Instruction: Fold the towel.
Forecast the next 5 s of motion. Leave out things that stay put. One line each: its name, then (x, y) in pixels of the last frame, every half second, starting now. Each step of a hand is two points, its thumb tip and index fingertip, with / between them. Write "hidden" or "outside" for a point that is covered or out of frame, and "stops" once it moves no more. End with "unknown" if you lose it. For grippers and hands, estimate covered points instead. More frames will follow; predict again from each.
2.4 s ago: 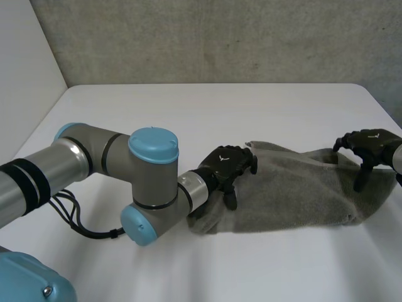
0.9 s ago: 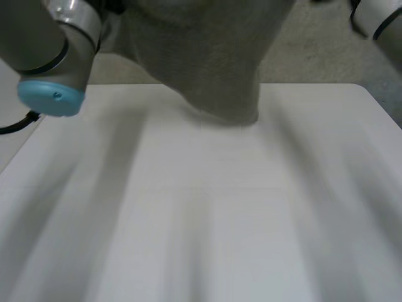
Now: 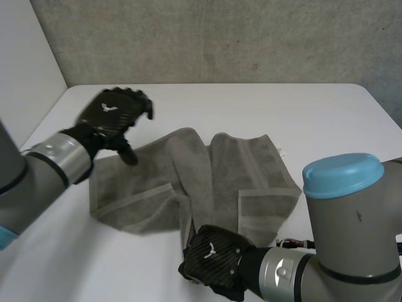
gray towel: (198, 187) (198, 187) (198, 187) (197, 189) (196, 196) (194, 201) (194, 202) (195, 203) (195, 204) (187, 174) (186, 118)
left robot hand: (133, 163)/(151, 118) (169, 201)/(190, 165) (183, 217)/(200, 196) (185, 229)/(199, 215) (161, 221)/(175, 210) (139, 225)/(153, 213) (135, 226)/(149, 213) (134, 224)/(148, 211) (131, 220)/(144, 206) (123, 148)/(133, 137) (107, 95)/(116, 82)
right robot hand: (196, 281)/(183, 272) (233, 251)/(216, 239) (257, 239)/(238, 222) (280, 241)/(243, 196) (282, 212)/(245, 170) (270, 214)/(236, 181) (266, 218)/(239, 193) (269, 223)/(245, 203) (273, 223)/(252, 213) (265, 150)/(251, 138) (270, 95)/(258, 82)

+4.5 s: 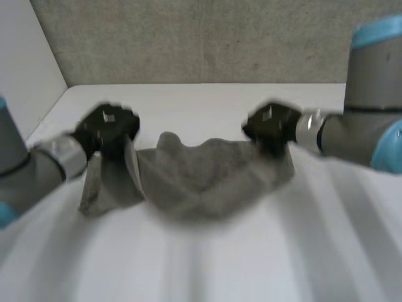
gray towel: (187, 174) (186, 118) (189, 135) (194, 164) (198, 169) (200, 172) (199, 172) (199, 172) (204, 154) (217, 101) (198, 66)
left robot hand: (123, 148)/(133, 137) (107, 95)/(116, 82) (112, 154)/(123, 136) (123, 202)/(136, 179) (128, 190)/(142, 166) (129, 180)/(142, 160) (124, 172)/(133, 164) (116, 172)/(128, 160) (99, 125)/(107, 111) (14, 35)/(18, 23) outside
right robot hand: (265, 150)/(251, 138) (270, 95)/(258, 82) (291, 117)/(280, 106) (305, 161)/(295, 152) (307, 186)/(297, 177) (308, 200)/(298, 192) (308, 199)/(298, 191) (308, 201)/(298, 192) (332, 125)/(323, 115) (369, 33)/(371, 15) outside

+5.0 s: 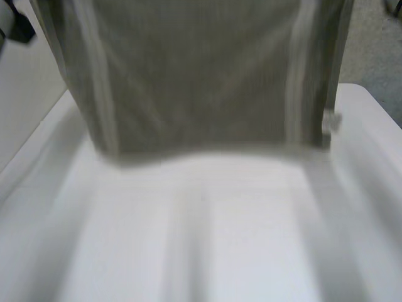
gray towel: (198, 66) (201, 113) (208, 151) (212, 172) (212, 172) (212, 173) (212, 173) (218, 174) (256, 178) (217, 182) (215, 181)
left robot hand: outside (97, 106)/(101, 97) (78, 130)/(83, 119) (76, 141)/(80, 129) (101, 147)/(105, 129) (107, 167)/(110, 130) (100, 194)/(121, 158) (100, 190)/(115, 152) (100, 178)/(110, 136) (104, 178)/(113, 136) (117, 182)/(128, 139)
right robot hand: outside (301, 138)/(293, 132) (345, 136)/(336, 129) (355, 134)/(348, 125) (330, 148)/(313, 113) (330, 171)/(304, 123) (344, 203)/(317, 162) (347, 189)/(333, 169) (362, 169)/(353, 155) (183, 172)/(170, 155) (275, 196)/(250, 167)

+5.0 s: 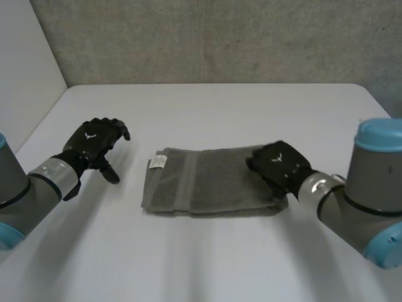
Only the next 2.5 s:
gray towel: (215, 181) (209, 180) (190, 181) (190, 181) (182, 182) (183, 182)
left robot hand: (117, 182)/(128, 139) (120, 166)/(131, 122) (137, 134)/(143, 85) (187, 179)/(200, 132) (158, 204)/(166, 165) (139, 148)/(149, 101)
right robot hand: (275, 196)/(250, 167) (265, 160)/(252, 142) (177, 194)/(156, 169) (236, 181)/(215, 132) (214, 199)/(199, 156) (251, 139)/(239, 82)

